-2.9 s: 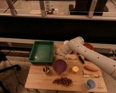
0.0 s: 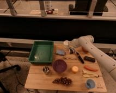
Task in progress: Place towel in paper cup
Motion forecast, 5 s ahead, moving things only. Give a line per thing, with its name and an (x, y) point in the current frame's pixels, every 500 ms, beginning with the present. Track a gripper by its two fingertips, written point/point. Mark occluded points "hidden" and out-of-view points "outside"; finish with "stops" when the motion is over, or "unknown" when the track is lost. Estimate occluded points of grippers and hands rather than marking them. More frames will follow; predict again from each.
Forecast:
small white and blue towel: (71, 49) (72, 46) (72, 44) (70, 43) (69, 41) (68, 40) (66, 39) (66, 40) (65, 41) (66, 41) (66, 41)
robot's right gripper: (69, 45)/(69, 44) (70, 44)/(70, 42) (70, 43)/(70, 41) (69, 41)/(69, 40) (68, 40)/(68, 39) (67, 39)/(66, 37) (65, 38)/(65, 37) (64, 39)/(64, 38) (64, 40)/(63, 38) (64, 40)/(64, 38) (65, 39)/(65, 38)

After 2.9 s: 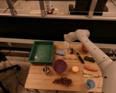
small white and blue towel: (66, 39) (66, 40) (65, 41) (66, 41) (66, 41) (66, 41) (66, 41) (66, 41) (66, 41) (65, 42) (65, 44)
robot's right gripper: (65, 38)/(65, 37) (64, 39)/(64, 38) (64, 40)/(63, 38) (64, 40)/(64, 39) (65, 39)/(65, 38) (65, 39)/(65, 38) (64, 39)/(64, 38) (64, 40)/(64, 38) (65, 43)/(63, 35) (66, 44)/(63, 34) (66, 43)/(65, 36)

